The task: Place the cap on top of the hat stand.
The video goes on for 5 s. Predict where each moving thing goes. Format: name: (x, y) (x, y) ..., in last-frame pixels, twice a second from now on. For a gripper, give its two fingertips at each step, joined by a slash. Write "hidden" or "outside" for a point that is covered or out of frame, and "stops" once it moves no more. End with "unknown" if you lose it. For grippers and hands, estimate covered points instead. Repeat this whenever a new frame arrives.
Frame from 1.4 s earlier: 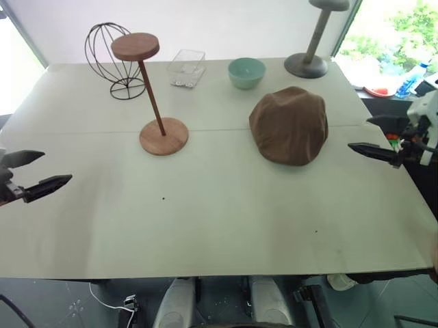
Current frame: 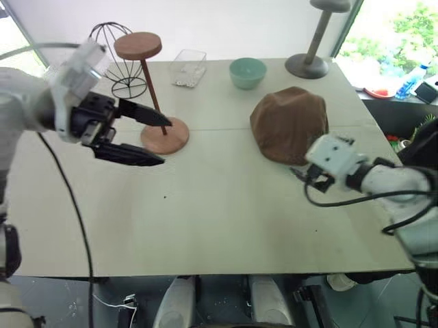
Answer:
brown flat cap: (289, 126) (287, 125) (282, 123) (283, 122) (285, 113) (215, 24) (111, 3) (106, 45) (119, 66) (130, 70) (133, 70)
left gripper: (172, 124)/(165, 161) (184, 131)/(176, 165) (184, 128)/(178, 163) (184, 125)/(178, 160) (179, 114)/(176, 148) (84, 72)/(101, 102) outside outside (36, 66)/(63, 86) (86, 75)/(105, 107) (118, 74)/(135, 120)
right gripper: (320, 137)/(289, 168) (301, 140)/(278, 165) (289, 128)/(272, 150) (282, 132)/(275, 141) (287, 125)/(283, 131) (225, 26)/(224, 32) (133, 2)/(134, 9) (123, 43)/(125, 50) (133, 63)/(136, 71) (185, 92)/(185, 125) (264, 74)/(265, 109)

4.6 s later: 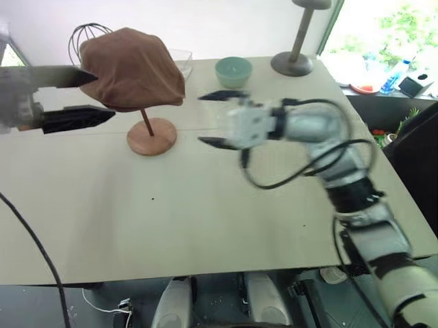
brown flat cap: (133, 70) (133, 70) (133, 70) (129, 68) (119, 58) (133, 52) (121, 65) (118, 76) (121, 77) (125, 79) (126, 79)
left gripper: (99, 78)/(116, 113) (123, 73)/(140, 122) (143, 86)/(152, 122) (140, 80)/(143, 96) (125, 68)/(127, 77) (123, 55)/(122, 65) (103, 76)/(101, 86) (98, 95)/(95, 107) outside outside outside
right gripper: (197, 98)/(197, 138) (281, 68)/(282, 102) (284, 56)/(284, 87) (280, 57)/(283, 90) (279, 58)/(283, 90) (282, 56)/(286, 88) (290, 40)/(295, 71) (293, 35)/(298, 65) (290, 40)/(294, 68) (287, 46)/(290, 72) (285, 46)/(289, 72)

